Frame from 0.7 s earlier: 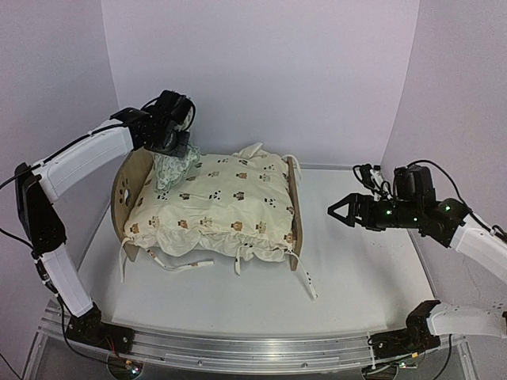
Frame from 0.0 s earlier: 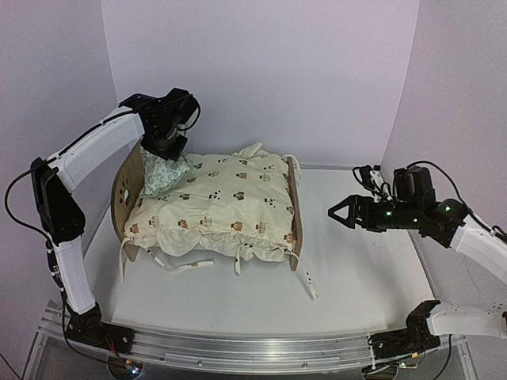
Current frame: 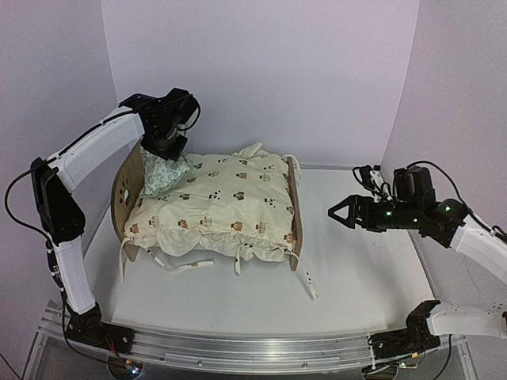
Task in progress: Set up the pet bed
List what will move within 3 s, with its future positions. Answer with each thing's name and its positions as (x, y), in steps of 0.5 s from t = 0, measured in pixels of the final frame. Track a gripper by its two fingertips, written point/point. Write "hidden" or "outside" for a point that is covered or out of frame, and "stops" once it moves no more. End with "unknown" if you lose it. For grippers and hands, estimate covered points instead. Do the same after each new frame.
robot's left gripper: (164, 152)/(166, 153) (152, 167)/(155, 169) (140, 161)/(165, 181) (147, 131)/(176, 150) (135, 150)/(171, 161) (140, 176)/(174, 178) (124, 176)/(156, 171)
robot's right gripper: (329, 213)/(349, 218) (329, 214)/(349, 219) (328, 215)/(348, 219) (327, 216)/(347, 221) (328, 215)/(349, 220) (334, 204)/(354, 211) (329, 202)/(348, 211)

